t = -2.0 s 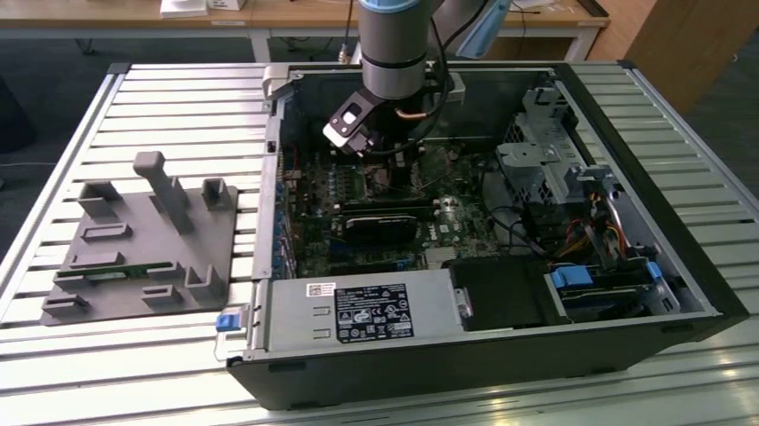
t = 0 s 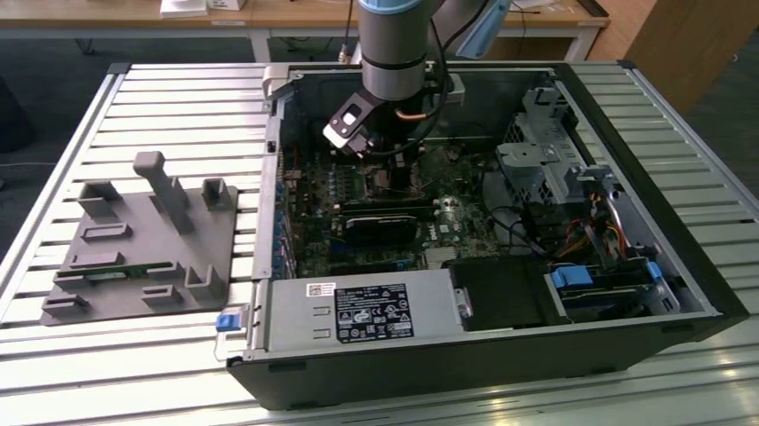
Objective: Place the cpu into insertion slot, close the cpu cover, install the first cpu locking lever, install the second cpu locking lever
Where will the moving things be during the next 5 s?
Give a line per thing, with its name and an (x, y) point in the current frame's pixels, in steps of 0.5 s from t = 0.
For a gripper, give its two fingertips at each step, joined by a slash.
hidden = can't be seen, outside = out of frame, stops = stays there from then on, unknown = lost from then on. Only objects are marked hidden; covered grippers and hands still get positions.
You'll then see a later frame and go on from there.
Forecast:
gripper: (394, 199)/(390, 175) (395, 196)/(390, 172) (394, 191)/(390, 173) (393, 188)/(391, 177) (392, 182)/(391, 181) (391, 182)/(391, 181) (392, 181)/(391, 181) (392, 180)/(392, 180) (392, 178)/(392, 178) (392, 175)/(392, 175) (393, 171)/(393, 170)

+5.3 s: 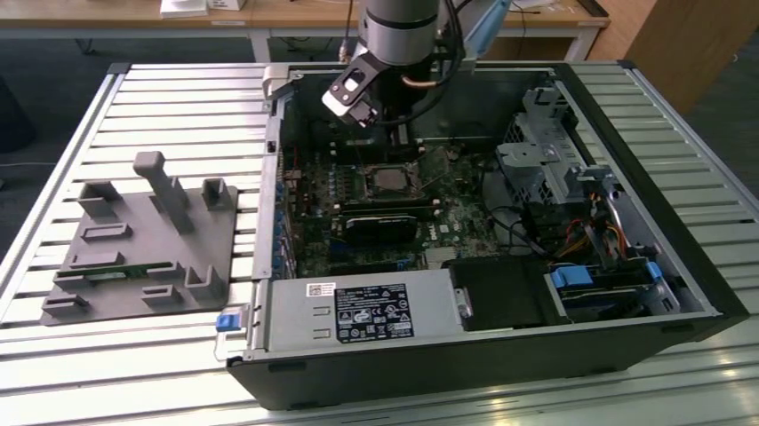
gripper: (393, 166)/(393, 165) (394, 156)/(394, 156) (395, 157)/(395, 157) (399, 158)/(399, 158) (411, 158)/(411, 157) (423, 157)/(423, 157) (428, 157)/(428, 157) (434, 158)/(434, 157) (439, 158)/(439, 158) stops

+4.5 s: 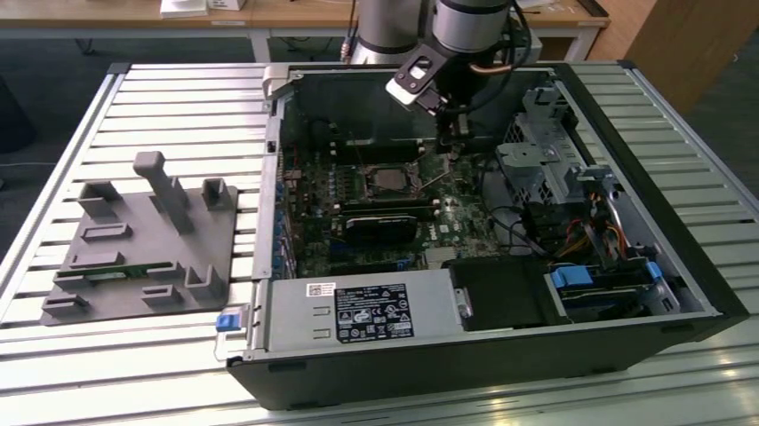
gripper: (441, 158)/(441, 158) (443, 159)/(443, 158) (447, 158)/(447, 158) (450, 159)/(450, 158) (454, 159)/(454, 158) (457, 159)/(457, 158) (458, 160)/(458, 160) (457, 163)/(457, 162) (454, 163)/(454, 163) (450, 163)/(450, 163) (444, 163)/(444, 162)

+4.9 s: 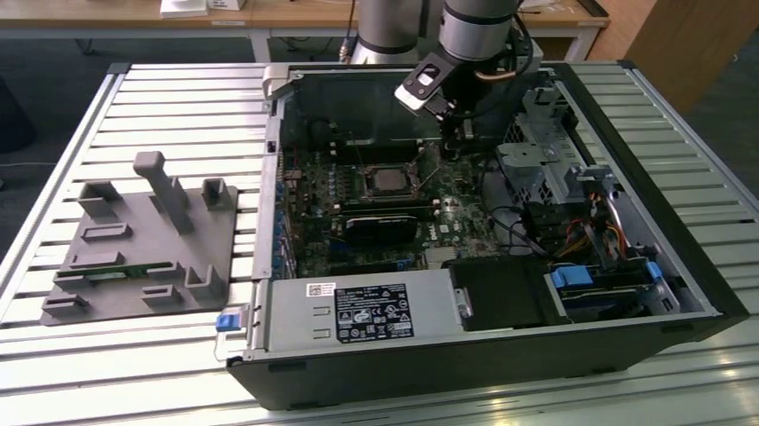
metal cpu cover: (427, 164) (420, 164) (415, 163) (413, 163) (408, 166) (403, 170) (397, 174) (391, 178) stops
gripper: (445, 163)/(445, 162) (436, 163)/(436, 163) (430, 164)/(430, 163) (426, 164)/(425, 164) (423, 164)/(423, 164) (422, 165)/(421, 165) (418, 167)/(418, 167) (410, 169)/(410, 168) (409, 173)/(409, 173) (403, 174)/(402, 174) (399, 176)/(399, 176)

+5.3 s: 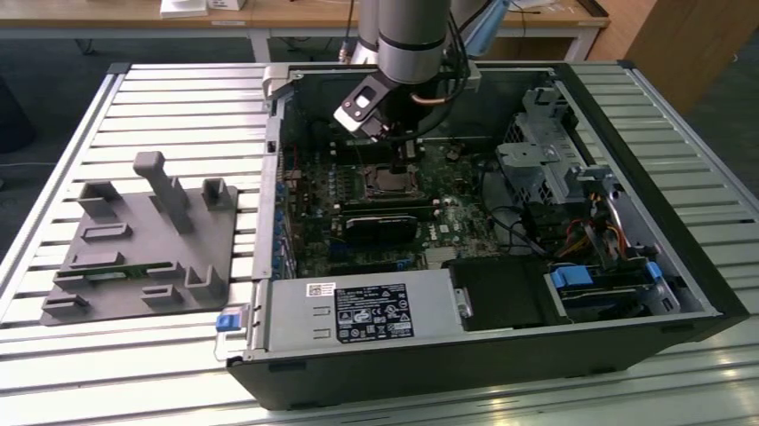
gripper: (397, 178)/(397, 178) (390, 180)/(390, 179) (384, 181)/(384, 181) (382, 183)/(382, 183) (379, 185)/(379, 185) (379, 187)/(378, 187) (379, 186)/(379, 186) (379, 183)/(379, 183) (384, 183)/(383, 182) stops

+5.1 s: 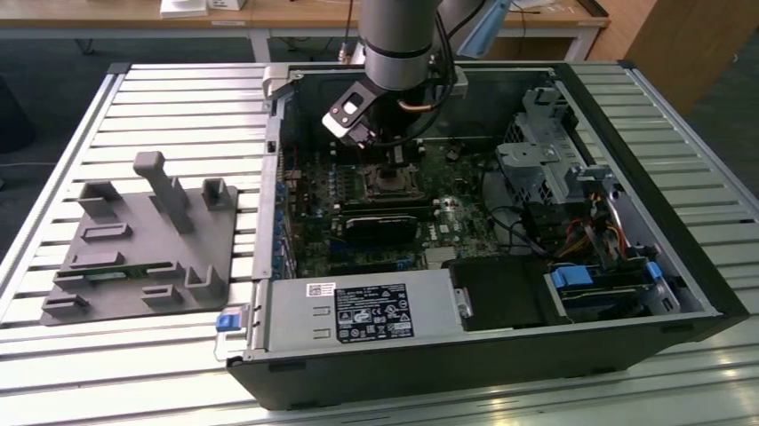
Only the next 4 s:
gripper: (388, 182)/(388, 182) (388, 182)/(388, 182) (388, 180)/(388, 180) (388, 177)/(388, 176) (389, 173)/(389, 173) (389, 169)/(389, 169) stops

